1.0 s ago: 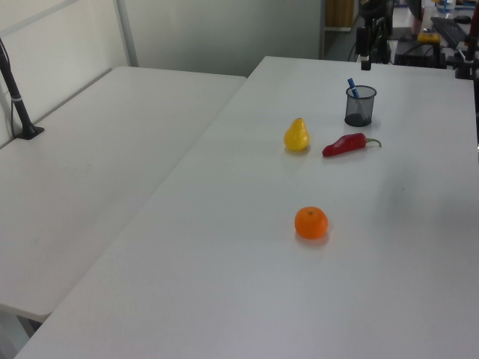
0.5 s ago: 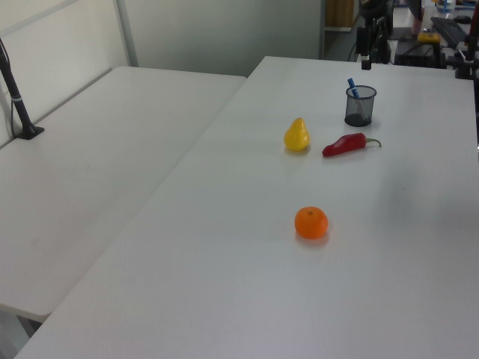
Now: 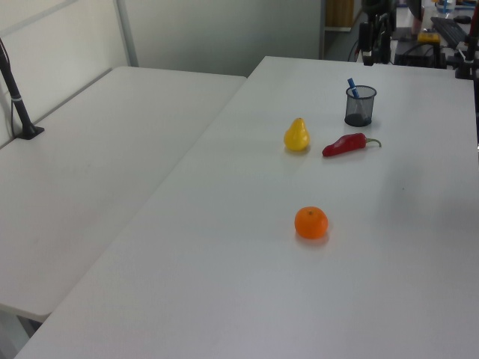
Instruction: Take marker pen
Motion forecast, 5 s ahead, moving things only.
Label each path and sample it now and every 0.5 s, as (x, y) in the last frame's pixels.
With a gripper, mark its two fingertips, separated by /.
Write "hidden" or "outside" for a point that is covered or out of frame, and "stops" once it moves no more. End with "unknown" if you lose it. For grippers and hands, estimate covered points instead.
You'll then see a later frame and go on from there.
blue and white marker pen: (358, 100) (358, 100) (358, 100) (358, 100) (358, 100) (359, 100) (361, 99) (359, 90) (354, 64) (352, 71) (354, 109)
gripper: (383, 53)/(368, 65) (378, 42)/(361, 52) (365, 41)/(345, 50) (367, 62)/(348, 72) (363, 72)/(348, 80) (355, 77)/(347, 81) (352, 81)/(348, 82) (351, 72)/(347, 74) (348, 36)/(344, 37) (339, 47)/(335, 49) (331, 87)/(329, 89)

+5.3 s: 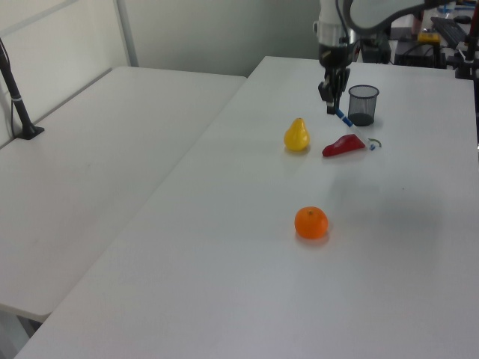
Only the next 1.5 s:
blue and white marker pen: (355, 130) (357, 163) (358, 174) (356, 182)
gripper: (333, 107)/(330, 109) (332, 149)/(331, 152) (334, 161)/(332, 164) (329, 160)/(324, 171)

